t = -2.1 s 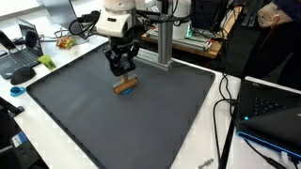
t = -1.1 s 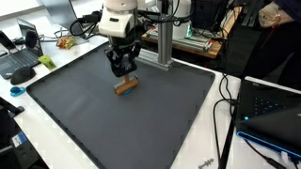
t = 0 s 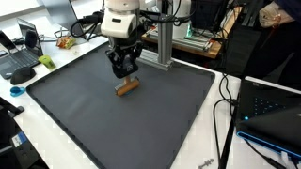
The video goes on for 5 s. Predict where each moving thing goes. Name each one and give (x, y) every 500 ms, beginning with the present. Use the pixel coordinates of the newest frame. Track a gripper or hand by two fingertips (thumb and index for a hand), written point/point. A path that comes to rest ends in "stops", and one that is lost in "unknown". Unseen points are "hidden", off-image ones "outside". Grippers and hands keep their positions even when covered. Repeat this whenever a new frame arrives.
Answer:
wooden roller with black mount: (127, 81) (129, 82) (124, 73) (118, 63) (119, 65) (122, 69) (121, 75) (119, 79) stops
human hand: (270, 10)/(262, 23) (270, 10)/(262, 23) (276, 10)/(267, 23) (281, 10)/(273, 23) (285, 10)/(277, 23) (289, 10)/(281, 23) (282, 10)/(274, 23) (278, 10)/(269, 23) stops
gripper: (122, 71)/(132, 67) (124, 72)/(133, 68) (115, 57)/(128, 55) (108, 43)/(121, 45) (111, 45)/(120, 49) (115, 52)/(124, 56) (115, 57)/(123, 61) (113, 63)/(120, 67) stops

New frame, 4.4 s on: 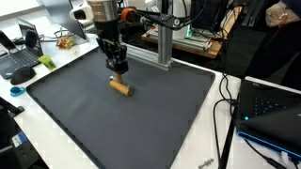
wooden roller with black mount: (119, 79) (120, 79) (121, 79) (122, 78) (124, 77) (127, 76) (127, 72) (123, 75) (121, 80) stops
gripper: (112, 64)/(120, 68) (112, 64)/(120, 68) (113, 64)/(120, 68) (114, 63)/(121, 67) (115, 63)/(123, 66) (118, 62)/(125, 66) (118, 57)/(126, 61) (114, 57)/(122, 60) (113, 66)/(120, 69) stops

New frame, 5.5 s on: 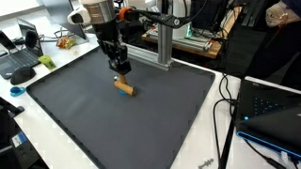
wooden roller with black mount: (123, 79) (123, 79) (123, 79) (124, 79) (124, 78) (119, 82) (117, 84) (116, 85) (115, 84) (113, 83) (117, 77)
gripper: (115, 64)/(122, 68) (115, 64)/(122, 68) (116, 64)/(123, 68) (116, 64)/(123, 68) (116, 64)/(123, 68) (111, 67)/(118, 71) (110, 69)/(117, 73) (109, 69)/(117, 73) (106, 73)/(113, 77) (108, 67)/(115, 71) (111, 59)/(118, 63)

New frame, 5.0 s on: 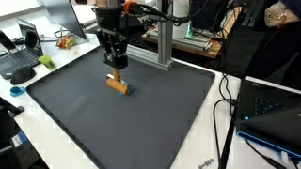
wooden roller with black mount: (117, 77) (121, 80) (121, 79) (121, 79) (121, 79) (122, 79) (125, 77) (129, 74) (133, 70) (130, 57) (133, 44)
gripper: (111, 59)/(118, 63) (115, 64)/(123, 68) (115, 64)/(123, 67) (115, 64)/(122, 68) (115, 64)/(122, 68) (114, 64)/(122, 68) (115, 64)/(122, 68) (119, 62)/(126, 66) (124, 59)/(131, 63) (121, 44)/(129, 48) (127, 24)/(135, 27)

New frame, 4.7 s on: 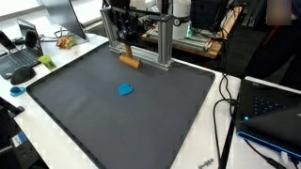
wooden roller with black mount: (129, 53) (136, 39) (141, 31) (143, 29) (145, 28) (147, 27) stops
human hand: (277, 9)/(269, 22) (276, 8)/(268, 20) (274, 7)/(267, 19) stops
gripper: (122, 36)/(129, 39) (130, 19)/(138, 22) (137, 11)/(145, 13) (138, 11)/(146, 13) (140, 11)/(148, 13) (142, 11)/(150, 12) (143, 10)/(152, 11) (141, 7)/(157, 9) (140, 5)/(155, 9) (137, 2)/(151, 6) outside

